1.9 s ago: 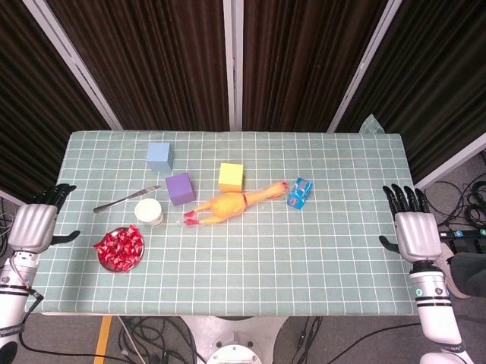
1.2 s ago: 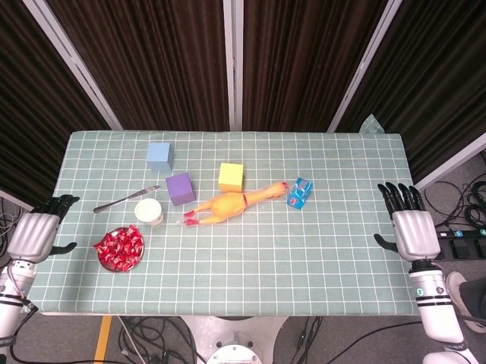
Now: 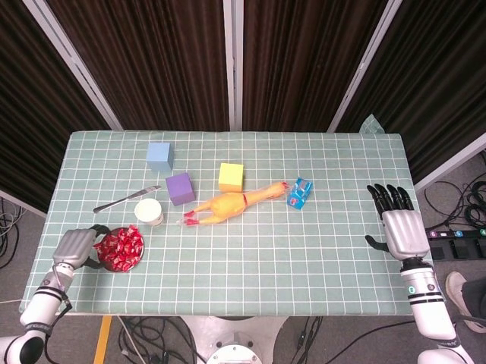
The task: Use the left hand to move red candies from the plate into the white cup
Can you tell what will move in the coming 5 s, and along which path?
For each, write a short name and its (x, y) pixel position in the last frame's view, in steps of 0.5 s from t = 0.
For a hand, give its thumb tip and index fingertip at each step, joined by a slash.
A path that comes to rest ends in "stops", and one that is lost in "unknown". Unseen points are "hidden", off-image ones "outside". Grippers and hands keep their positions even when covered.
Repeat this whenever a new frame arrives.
red wrapped candy: (111, 244) (111, 244) (111, 244) (110, 245) (111, 246) (105, 238) (111, 214) (140, 213) (156, 215) hidden hidden
left robot hand: (102, 265)/(111, 235) (105, 262)/(115, 234) (112, 253)/(115, 236) (113, 251)/(112, 241) (114, 250)/(112, 243) (109, 243)/(107, 236) (112, 219)/(110, 214) (140, 219)/(139, 213) (154, 218)/(153, 209) (139, 210)/(137, 198) (95, 245)/(92, 231)

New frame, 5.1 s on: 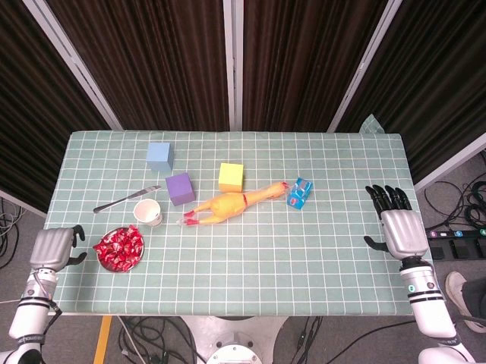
red wrapped candy: (100, 247) (100, 247) (101, 248) (102, 248) (103, 251) (103, 250) (102, 249) (133, 220) (147, 213) (150, 216) (150, 217)
left robot hand: (86, 254)/(83, 240) (97, 258)/(97, 238) (101, 259)/(102, 241) (104, 259)/(106, 243) (106, 259)/(107, 246) (107, 255)/(102, 248) (106, 253)/(102, 247) (136, 225)/(131, 219) (146, 216)/(143, 207) (132, 222)/(129, 211) (117, 254)/(116, 235)
right robot hand: (364, 237)/(366, 187) (366, 238)/(368, 188) (365, 237)/(367, 188) (365, 238)/(367, 188) (366, 237)/(368, 188) (366, 237)/(368, 187) (365, 237)/(367, 187) (365, 238)/(366, 188) (366, 238)/(368, 188) (364, 237)/(365, 187) (356, 236)/(355, 187)

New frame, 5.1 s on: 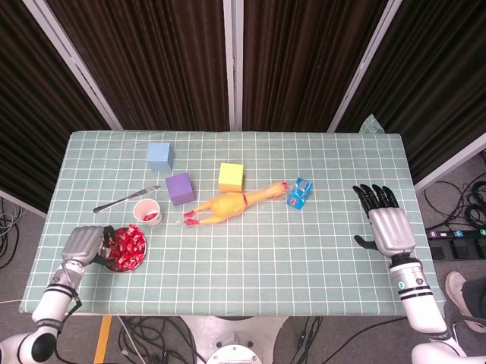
red wrapped candy: (115, 253) (115, 253) (115, 253) (113, 254) (114, 255) (113, 252) (116, 234) (139, 211) (145, 209) (144, 206) (140, 208)
left robot hand: (115, 262)/(114, 241) (116, 262)/(119, 242) (115, 263)/(117, 243) (115, 264)/(116, 246) (117, 264)/(117, 249) (116, 259)/(116, 246) (118, 240)/(118, 229) (144, 217)/(142, 205) (150, 215)/(148, 203) (148, 213)/(147, 201) (144, 215)/(143, 203)

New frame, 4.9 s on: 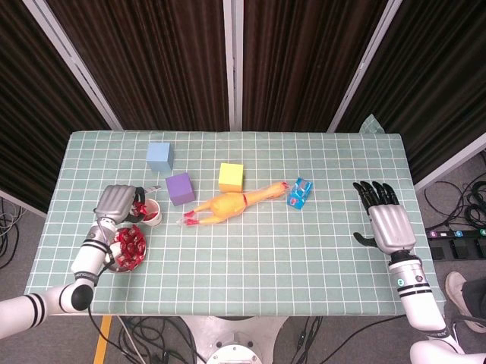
red wrapped candy: (139, 209) (144, 208) (150, 209) stops
red wrapped candy: (117, 239) (117, 239) hidden (117, 239) (117, 239) (117, 240) (118, 244) (116, 248) (114, 251) stops
left robot hand: (144, 215)/(142, 203) (147, 215)/(147, 202) (148, 215)/(149, 201) (140, 223)/(140, 207) (127, 245)/(127, 227) (123, 255)/(124, 237) (123, 256)/(128, 238) (124, 257)/(125, 239) (123, 256)/(122, 243) (123, 254)/(122, 245) (124, 252)/(121, 244)

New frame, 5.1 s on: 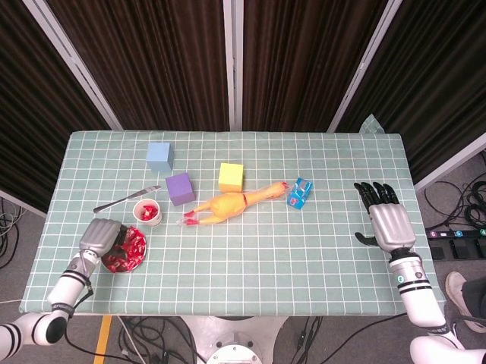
red wrapped candy: hidden (119, 224) (144, 215) (148, 211) stops
left robot hand: (125, 252)/(121, 243) (119, 228)/(116, 222) (144, 218)/(141, 213) (147, 214)/(144, 208) (144, 213)/(142, 205) (131, 223)/(129, 211) (108, 245)/(106, 229) (118, 258)/(118, 241) (116, 262)/(117, 242) (113, 266)/(118, 244) (118, 256)/(116, 244)

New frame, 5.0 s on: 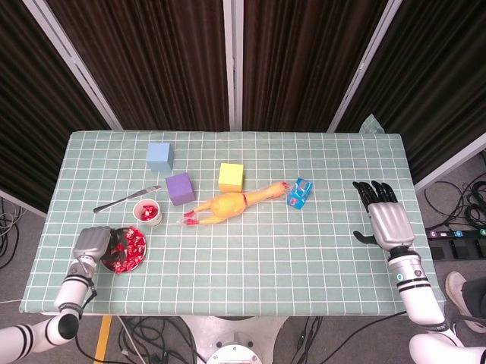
red wrapped candy: (118, 249) (118, 245) (123, 226) (144, 208) (150, 209) stops
left robot hand: (118, 256)/(116, 244) (118, 250)/(115, 242) (124, 231)/(121, 222) (146, 213)/(144, 204) (151, 214)/(150, 203) (132, 229)/(130, 215) (112, 254)/(110, 237) (109, 261)/(108, 242) (109, 261)/(108, 243) (112, 260)/(112, 242) (122, 258)/(122, 242)

